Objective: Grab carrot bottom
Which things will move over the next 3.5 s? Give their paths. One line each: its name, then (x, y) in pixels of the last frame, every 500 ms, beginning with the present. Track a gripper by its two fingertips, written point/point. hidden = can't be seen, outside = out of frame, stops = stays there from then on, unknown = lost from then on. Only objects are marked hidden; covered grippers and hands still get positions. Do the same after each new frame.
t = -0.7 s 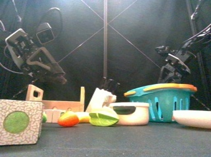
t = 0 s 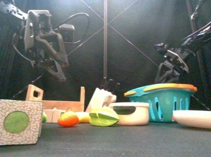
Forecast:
left gripper: (66, 67)/(63, 81) (68, 67)/(64, 79) (71, 68)/(65, 77) (74, 68)/(66, 75) (73, 98)/(62, 100) (75, 117)/(61, 115) (72, 124)/(61, 120) (71, 124)/(62, 120)
right gripper: (156, 85)/(159, 89) (159, 82)/(163, 87) (163, 78)/(167, 85) (166, 74)/(171, 83) (170, 80)/(175, 87) (171, 83)/(176, 90) (171, 83)/(176, 91) (172, 85)/(177, 93)

